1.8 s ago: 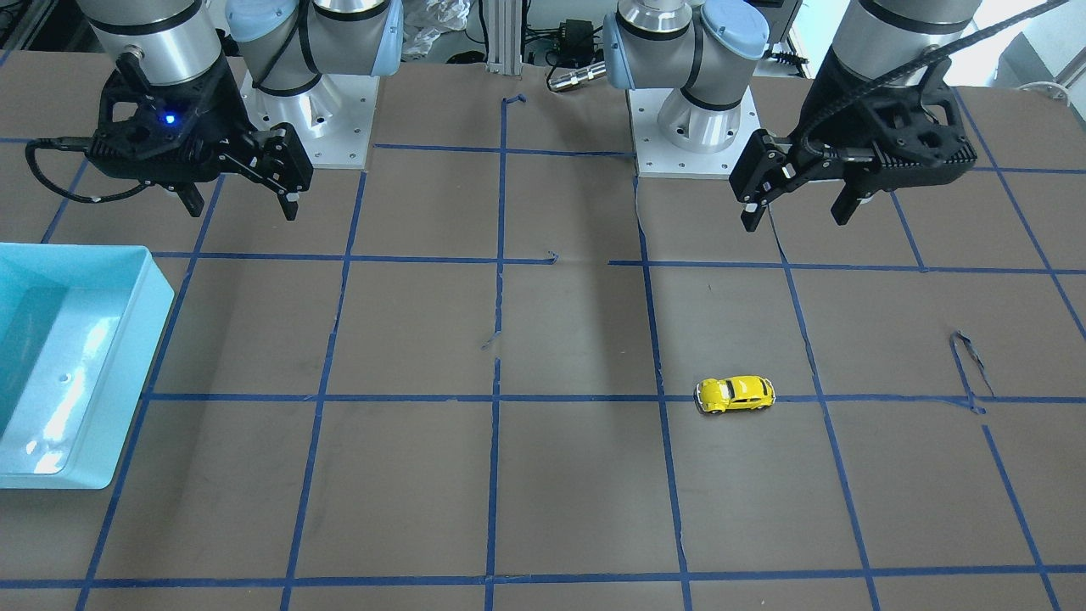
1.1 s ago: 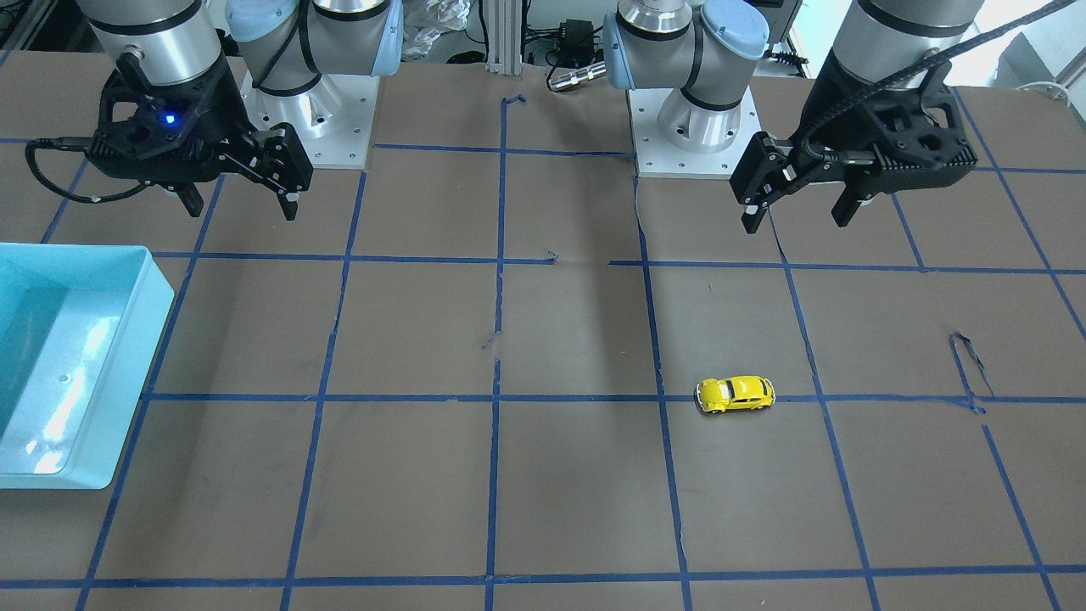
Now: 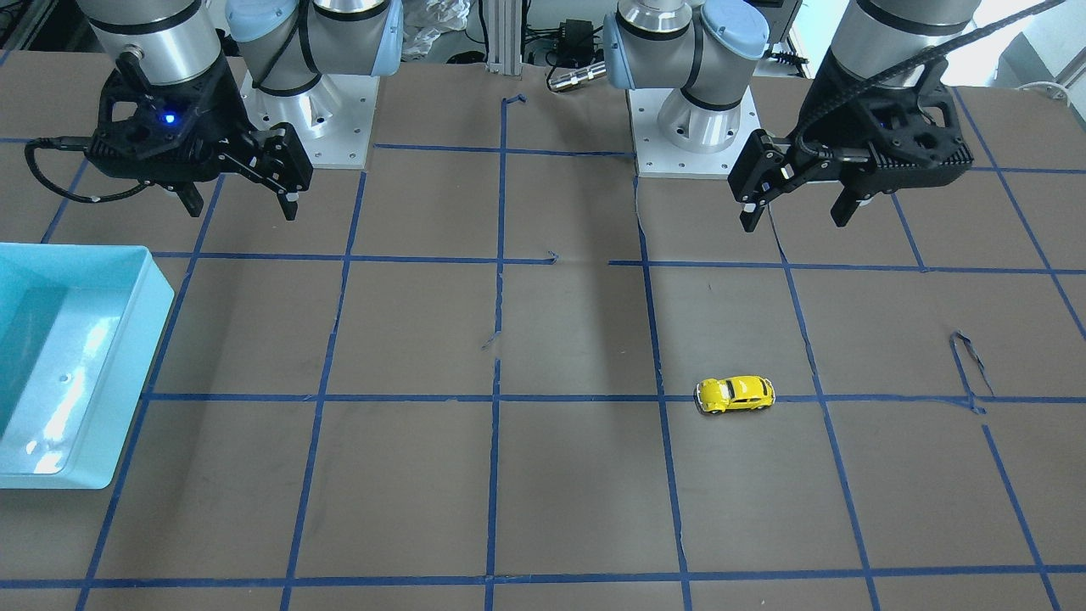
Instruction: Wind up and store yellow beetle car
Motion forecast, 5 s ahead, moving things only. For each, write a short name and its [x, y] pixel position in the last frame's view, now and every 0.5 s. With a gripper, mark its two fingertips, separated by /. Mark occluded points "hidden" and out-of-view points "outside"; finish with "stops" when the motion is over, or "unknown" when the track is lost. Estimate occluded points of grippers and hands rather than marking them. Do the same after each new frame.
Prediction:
robot's left gripper: [831, 221]/[748, 226] [831, 221]/[748, 226] [833, 222]/[749, 226] [835, 227]/[750, 226] [831, 243]/[744, 221] [795, 322]/[742, 269] [773, 378]/[752, 325] [757, 406]/[741, 348] [757, 419]/[741, 362] [746, 417]/[735, 372] [743, 409]/[737, 382]

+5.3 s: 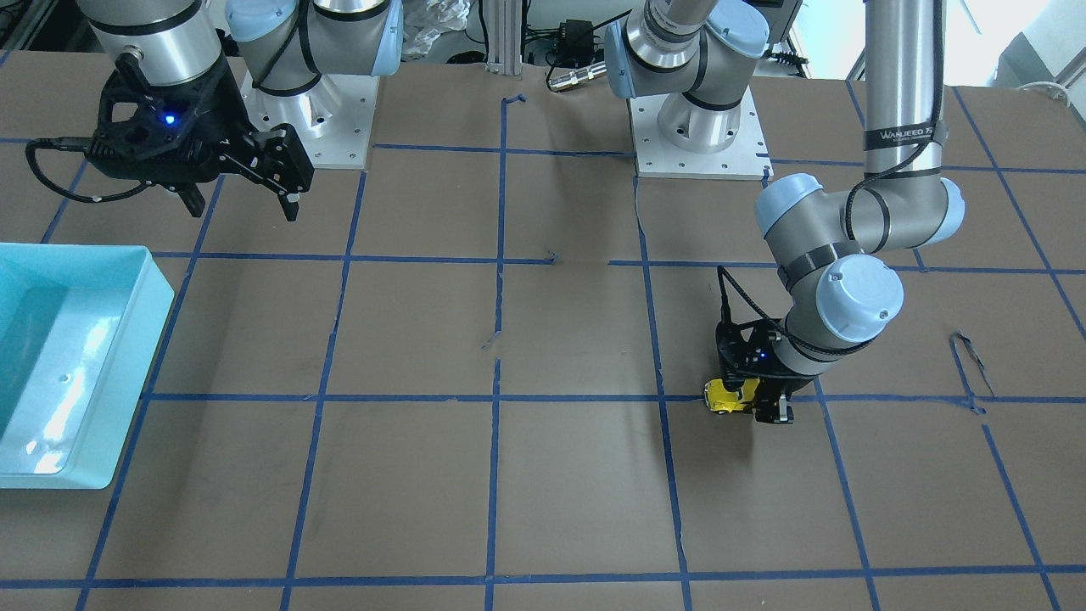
yellow toy beetle car: [743, 395] [766, 397] [778, 397] [788, 396] [768, 398] [703, 404] [638, 410] [553, 419] [467, 428] [380, 437] [367, 438]
robot's left gripper: [748, 409]/[743, 382] [774, 409]/[767, 382] [792, 407]/[784, 380] [796, 406]/[787, 380] [802, 406]/[793, 379] [812, 417]/[793, 365] [816, 419]/[796, 364] [817, 419]/[797, 364] [822, 418]/[785, 365] [799, 388]/[733, 346] [821, 285]/[735, 265]
robot's right gripper: [290, 215]/[204, 211] [290, 215]/[204, 211] [290, 215]/[204, 211] [289, 215]/[203, 211] [289, 216]/[203, 212] [289, 215]/[203, 211] [289, 216]/[202, 211] [288, 218]/[202, 213] [283, 223]/[196, 218] [277, 256]/[192, 259] [279, 325]/[207, 371]

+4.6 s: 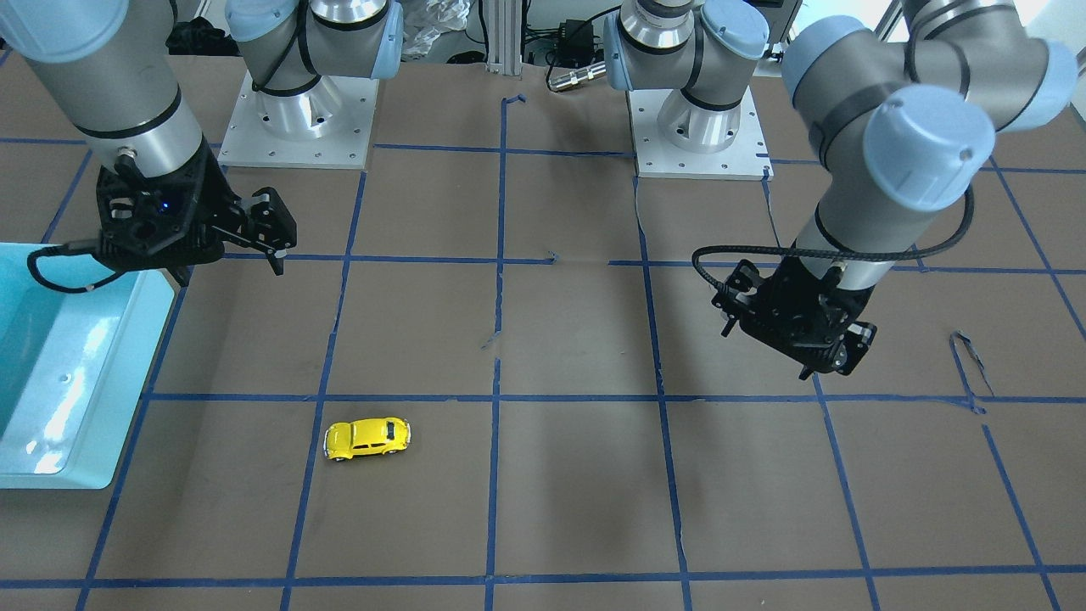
yellow toy beetle car: [367, 438] [367, 438] [367, 438] [367, 438] [367, 438] [367, 438] [358, 440] [255, 417] [96, 379] [21, 358] [15, 360]
robot's left gripper: [800, 374]/[730, 335] [825, 269]/[737, 252] [824, 223]/[738, 223] [820, 220]/[736, 222] stops
robot's right gripper: [277, 264]/[191, 273] [281, 338]/[215, 389] [317, 376]/[288, 440] [364, 395]/[358, 457] [374, 402]/[372, 463] [375, 394]/[373, 453] [374, 414]/[373, 444] [315, 423]/[308, 458] [120, 373]/[98, 411] outside [31, 356]/[15, 388]

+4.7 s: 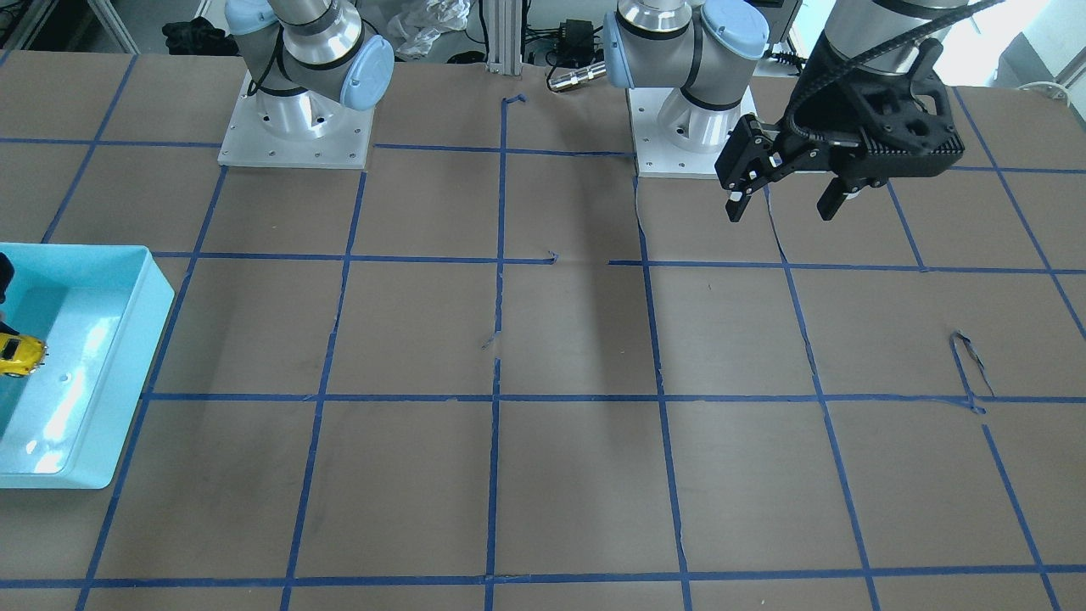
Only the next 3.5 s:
yellow toy beetle car: [5, 353] [23, 365] [41, 378] [58, 390] stops
robot's right gripper: [5, 338]/outside [48, 362]/[33, 393] [63, 364]/[50, 395] [41, 346]/[9, 408] outside [49, 281]/outside [159, 266]/[57, 288] [248, 264]/[157, 260]

